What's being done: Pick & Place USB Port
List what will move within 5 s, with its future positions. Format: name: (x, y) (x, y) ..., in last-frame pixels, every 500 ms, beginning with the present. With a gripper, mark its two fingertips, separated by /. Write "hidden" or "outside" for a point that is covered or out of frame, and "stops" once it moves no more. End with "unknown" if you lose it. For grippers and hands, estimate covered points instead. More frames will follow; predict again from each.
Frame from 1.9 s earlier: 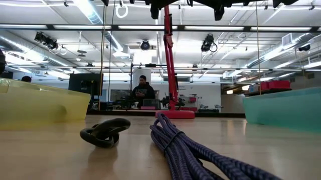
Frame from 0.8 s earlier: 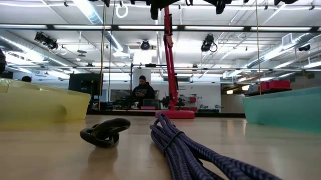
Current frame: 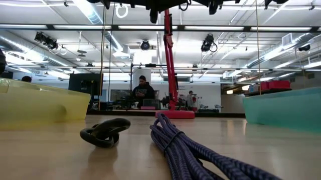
short black cable: (184, 3) (159, 9) (135, 15) (102, 29) (54, 57) (26, 73) hidden hidden hidden hidden hidden
robot's left gripper: (185, 0)/outside (177, 20)/(177, 20) (140, 31)/(140, 31) (122, 21)/(122, 21) (67, 50)/(67, 50) outside (22, 80)/(25, 78) (90, 51)/(81, 43) (107, 83)/(88, 83) (118, 92)/(97, 93) (118, 122)/(93, 126)
robot's right gripper: outside (185, 4)/(186, 6) (204, 18)/(205, 19) (204, 13)/(204, 15) (204, 14)/(204, 16) (204, 14)/(204, 16) (203, 18)/(204, 20) (202, 11)/(202, 13) (202, 11)/(202, 13) (202, 14)/(202, 16) (199, 15)/(199, 17)

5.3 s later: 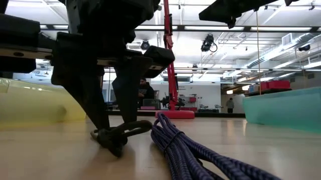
knotted black cable: (118, 136) (120, 133) (124, 132) (127, 132) (103, 133) (86, 134) (104, 127) (79, 70) (52, 60) (29, 78) hidden
robot's left gripper: (122, 143)/(97, 149) (111, 150)/(85, 156) (105, 155)/(98, 156) (109, 140)/(109, 140) (93, 144)/(66, 143) (85, 148)/(54, 150) (91, 137)/(89, 137) (85, 61)/(85, 61) (42, 48)/(42, 48) (2, 77)/(3, 78) (21, 75)/(23, 79)

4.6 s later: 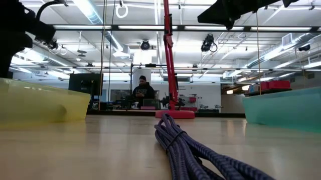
robot's left gripper: outside (41, 70)/(43, 73) (114, 4)/outside (119, 8)/outside (166, 51)/(161, 46) (183, 50)/(186, 43) (114, 56)/(109, 52) (114, 49)/(109, 45) (118, 47)/(114, 43) (119, 46)/(116, 41) (120, 45)/(117, 40)
robot's right gripper: (197, 18)/(198, 20) (194, 16)/(194, 19) (178, 30)/(178, 34) (182, 6)/(181, 11) outside outside (218, 51)/(212, 61) (178, 92)/(176, 99) (169, 95)/(168, 105) (168, 113)/(167, 121) (170, 111)/(168, 120)

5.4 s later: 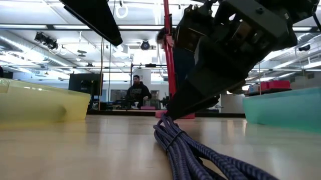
purple braided USB cable: (195, 156) (206, 157) (161, 156) (204, 103) (247, 68) (290, 70) (310, 76) hidden hidden hidden hidden
robot's right gripper: (168, 109)/(166, 118) (161, 127)/(160, 134) (161, 133)/(161, 133) (174, 62)/(174, 62) (241, 24)/(241, 24) (276, 37)/(276, 37) (300, 50)/(300, 50) (295, 52)/(295, 55) (289, 31)/(287, 46) outside outside

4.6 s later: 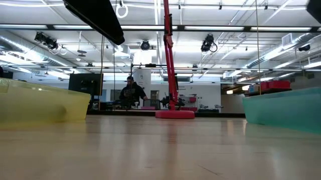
robot's left gripper: (122, 44)/(120, 39) (123, 44)/(121, 39) (123, 44)/(121, 39) (123, 44)/(121, 39) (123, 44)/(121, 39) (123, 44)/(121, 39) (124, 32)/(123, 29) outside outside outside outside
robot's right gripper: outside outside outside outside outside (264, 8)/(264, 8) outside outside outside outside outside

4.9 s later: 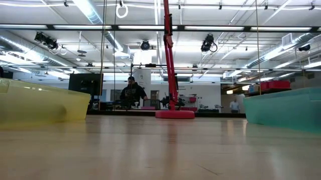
looped black cable: hidden hidden hidden hidden hidden (68, 21) (29, 56) (36, 70) (55, 79) hidden hidden
robot's left gripper: outside outside outside outside outside (84, 18)/(84, 18) (24, 68)/(25, 69) (34, 70)/(35, 71) (40, 73)/(46, 75) (73, 65)/(80, 67) (151, 35)/(154, 36)

